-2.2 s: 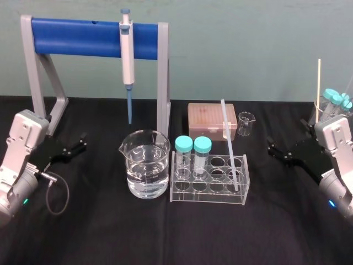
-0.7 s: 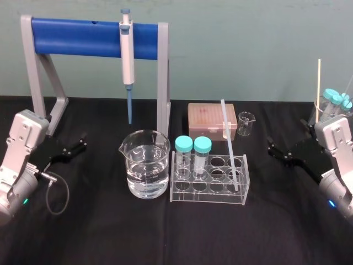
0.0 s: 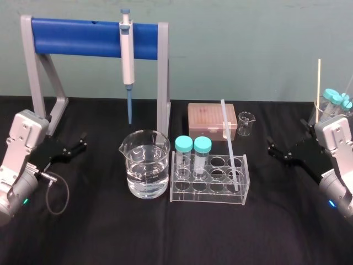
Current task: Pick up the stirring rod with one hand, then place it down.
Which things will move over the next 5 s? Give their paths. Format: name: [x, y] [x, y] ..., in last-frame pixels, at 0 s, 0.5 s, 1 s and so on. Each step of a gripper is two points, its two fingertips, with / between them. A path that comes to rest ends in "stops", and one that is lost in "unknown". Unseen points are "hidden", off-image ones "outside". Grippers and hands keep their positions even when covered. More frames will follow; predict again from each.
robot's right gripper: [267, 137]/[298, 122] [267, 137]/[298, 122] [267, 129]/[298, 115] [244, 128]/[272, 118] [222, 128]/[249, 116] [211, 123]/[238, 112] [208, 125]/[234, 115] [208, 125]/[234, 115] [212, 123]/[229, 116] [220, 121]/[224, 119] [221, 121]/[224, 120]

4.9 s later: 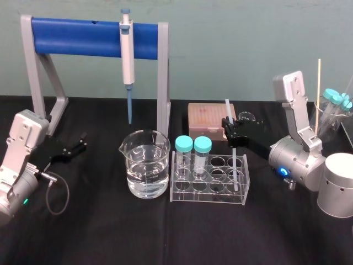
white plastic stirring rod: [233, 145] [235, 135] [236, 122] [244, 100] [257, 77] [258, 78] [257, 80] [255, 82] [254, 82] stops
robot's right gripper: [221, 121]/[224, 120] [221, 115]/[224, 114] [220, 108]/[222, 107] [234, 72]/[237, 71] [249, 49]/[253, 48] [249, 50]/[252, 49] [247, 54]/[251, 52] [246, 56]/[250, 54] [244, 56]/[248, 55] stops

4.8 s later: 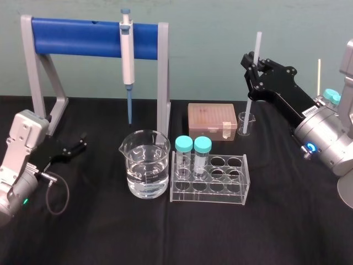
white plastic stirring rod: [252, 82] [251, 83] [251, 84] [251, 84] [252, 84] [250, 89] [246, 110] [242, 115] [238, 121] [236, 129] [236, 131]
robot's right gripper: [242, 56]/[246, 54] [241, 56]/[244, 55] [241, 58]/[244, 56] [242, 58]/[245, 57] [242, 58]/[245, 56] [241, 60]/[244, 59] [235, 89]/[238, 88] [232, 90]/[235, 88] [229, 96]/[231, 95] [226, 104]/[229, 103] [227, 107]/[230, 106]

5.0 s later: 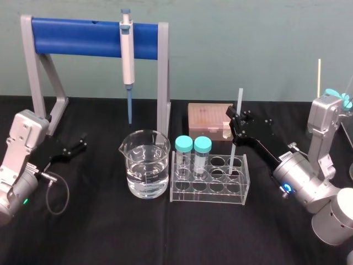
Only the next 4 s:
white plastic stirring rod: [236, 131] [235, 135] [235, 138] [235, 141] [231, 144] stops
robot's right gripper: [227, 107]/[230, 106] [226, 111]/[229, 110] [225, 116]/[228, 115] [225, 119]/[228, 118] [223, 119]/[228, 117] [216, 120]/[233, 113] [212, 121]/[239, 109] [255, 99]/[287, 93] [262, 115]/[295, 111]

